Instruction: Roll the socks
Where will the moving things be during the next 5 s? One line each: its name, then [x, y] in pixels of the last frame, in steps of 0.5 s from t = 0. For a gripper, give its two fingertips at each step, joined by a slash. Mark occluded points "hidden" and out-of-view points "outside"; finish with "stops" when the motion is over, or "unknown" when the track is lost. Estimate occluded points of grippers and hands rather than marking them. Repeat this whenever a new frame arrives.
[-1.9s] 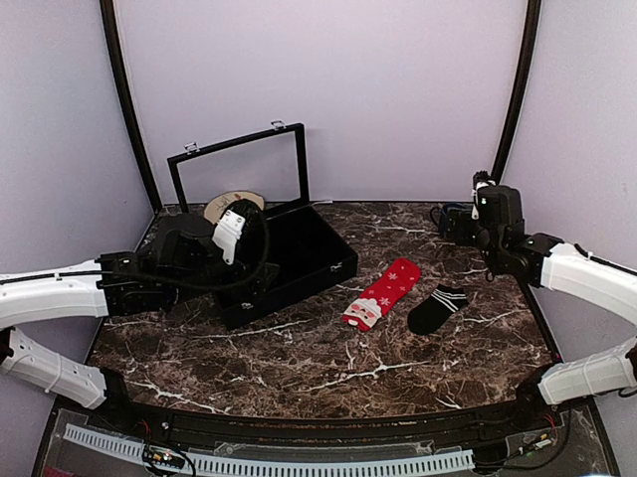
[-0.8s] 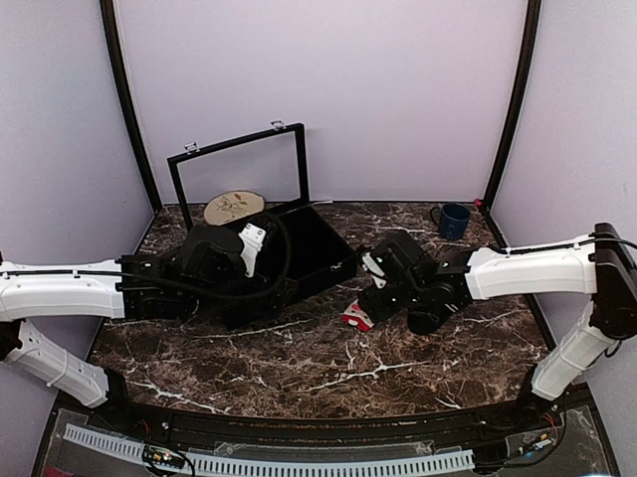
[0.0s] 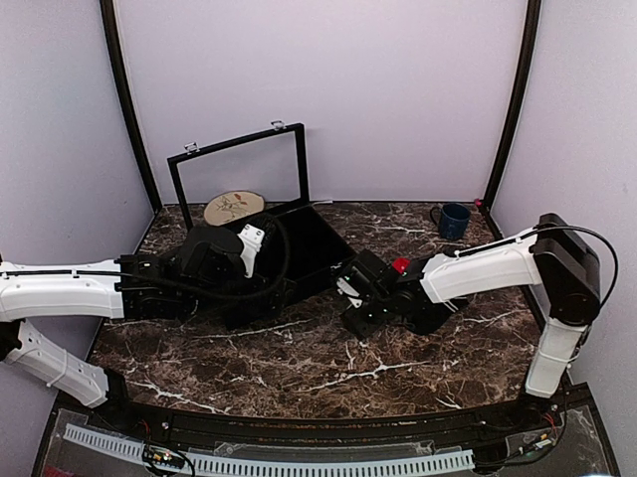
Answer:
red Santa sock: [382, 293] [382, 294] [379, 295] [355, 309] [325, 325] [311, 332] stops
left gripper: [289, 299]/[296, 284] [289, 299]/[296, 284] [287, 298]/[294, 283] [283, 298]/[289, 284] [283, 303]/[289, 287] [292, 312]/[299, 295] [298, 330]/[308, 310] [304, 343]/[317, 319] [307, 351]/[320, 328] [307, 355]/[319, 334] [307, 357]/[318, 335]
right gripper: [359, 336]/[343, 320] [360, 332]/[346, 317] [359, 328]/[347, 313] [334, 332]/[323, 320] [308, 332]/[299, 323] [306, 316]/[301, 310] [318, 315]/[313, 309] [324, 317]/[320, 311] [327, 317]/[322, 311] [329, 316]/[324, 310] [334, 315]/[326, 308]

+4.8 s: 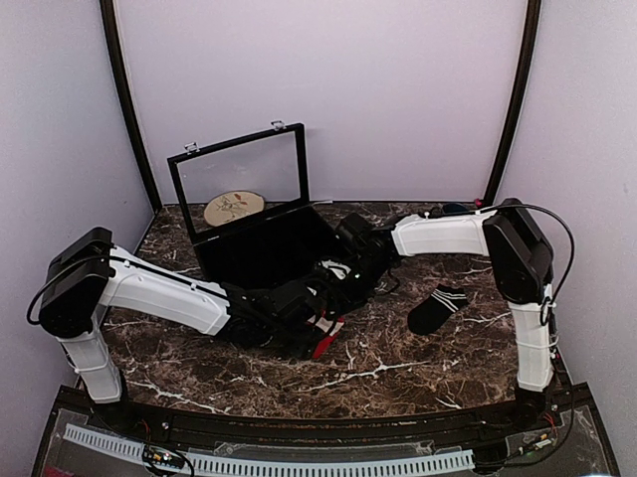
left gripper: [308, 356]/[318, 335] [307, 358]/[318, 336] [306, 358]/[318, 337] [304, 343]/[315, 322] [302, 318]/[311, 300] [277, 324]/[284, 307] [245, 331]/[250, 313] [238, 333]/[243, 315] stops
right gripper: [331, 317]/[325, 311] [338, 312]/[327, 304] [349, 306]/[338, 298] [353, 285]/[344, 273] [352, 259]/[348, 243] [339, 342]/[322, 324] [320, 380]/[300, 362] [310, 381]/[290, 365] stops

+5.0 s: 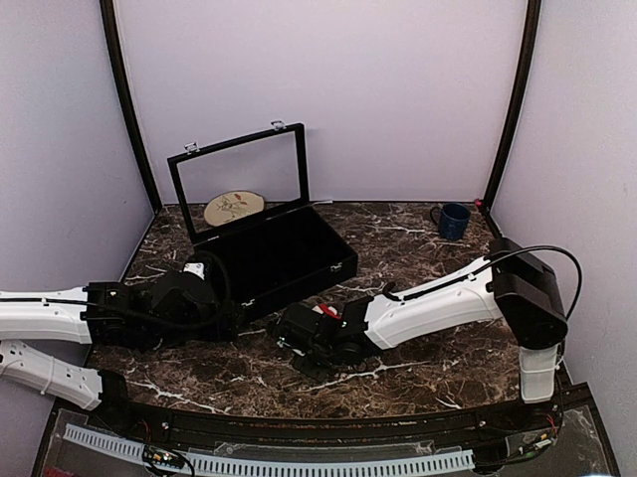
red Santa sock: [316, 331] [316, 331] [316, 331] [316, 331] [317, 332] [324, 330] [329, 329] [328, 329] [329, 329] [332, 331] [336, 348]
left gripper: [235, 337]/[240, 318] [234, 336]/[239, 317] [235, 336]/[240, 317] [237, 338]/[243, 319] [251, 347]/[259, 327] [276, 348]/[288, 327] [298, 346]/[313, 325] [303, 323]/[319, 308] [307, 322]/[322, 307] [296, 336]/[310, 325] [297, 364]/[315, 349]
right gripper: [314, 379]/[294, 364] [316, 377]/[297, 362] [316, 377]/[294, 362] [322, 368]/[304, 353] [318, 357]/[312, 349] [324, 349]/[319, 341] [330, 341]/[325, 335] [332, 342]/[327, 336] [334, 343]/[330, 337] [338, 346]/[334, 340] [340, 363]/[335, 357]

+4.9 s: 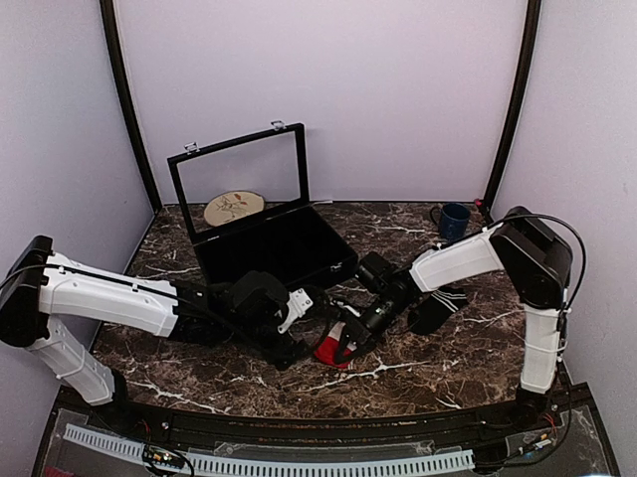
red Santa sock: [335, 347] [340, 356] [343, 355] [346, 354] [348, 354] [348, 354] [349, 354] stops
left gripper: [296, 363]/[314, 349] [311, 372]/[324, 350] [326, 373]/[336, 353] [341, 375]/[348, 356] [350, 375]/[355, 358] [349, 375]/[354, 358] [349, 374]/[354, 358] [349, 374]/[353, 360] [352, 374]/[355, 362] [350, 373]/[354, 362] [342, 375]/[347, 365]
right gripper: [339, 362]/[334, 356] [347, 373]/[342, 367] [353, 371]/[348, 365] [359, 370]/[354, 363] [363, 369]/[357, 362] [363, 369]/[357, 362] [363, 369]/[357, 362] [364, 369]/[358, 362] [364, 368]/[358, 361] [367, 365]/[359, 357] [370, 364]/[361, 353]

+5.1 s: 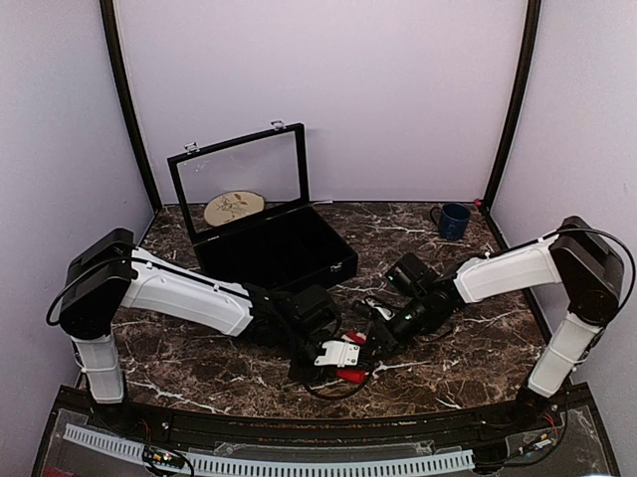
red Santa sock: [351, 359] [353, 360] [352, 361] [351, 360] [350, 361] [351, 362] [351, 362] [351, 361] [349, 358] [355, 358] [362, 369]
left gripper: [339, 376]/[345, 366] [336, 373]/[343, 365] [334, 375]/[340, 367] [333, 375]/[339, 367] [332, 377]/[338, 369] [333, 378]/[339, 371] [333, 379]/[339, 371] [331, 375]/[339, 367] [327, 367]/[338, 358] [318, 354]/[333, 344] [309, 357]/[327, 348]
right gripper: [370, 364]/[361, 353] [381, 366]/[374, 354] [377, 379]/[369, 365] [358, 381]/[354, 366] [351, 381]/[348, 367] [341, 381]/[341, 365] [340, 380]/[341, 364] [343, 378]/[342, 363] [346, 373]/[342, 361] [363, 375]/[359, 365] [369, 388]/[365, 380]

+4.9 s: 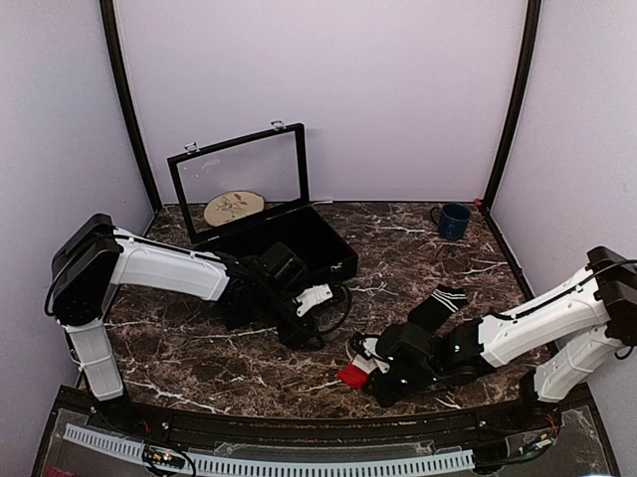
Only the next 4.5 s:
red Santa sock: [360, 370] [369, 367] [372, 370] [374, 373] [375, 375] [375, 376] [376, 378] [376, 380] [373, 383] [370, 388]
left gripper: [305, 349]/[323, 342] [321, 382]/[338, 369] [349, 387]/[359, 371] [365, 393]/[371, 377] [371, 398]/[376, 383] [373, 400]/[378, 387] [375, 400]/[380, 388] [372, 399]/[378, 388] [363, 400]/[370, 389] [350, 402]/[359, 392]
right gripper: [368, 388]/[363, 380] [372, 388]/[369, 381] [378, 388]/[375, 381] [382, 390]/[379, 382] [384, 393]/[381, 385] [385, 394]/[382, 386] [386, 395]/[382, 387] [387, 393]/[383, 384] [390, 388]/[384, 379] [392, 383]/[386, 373]

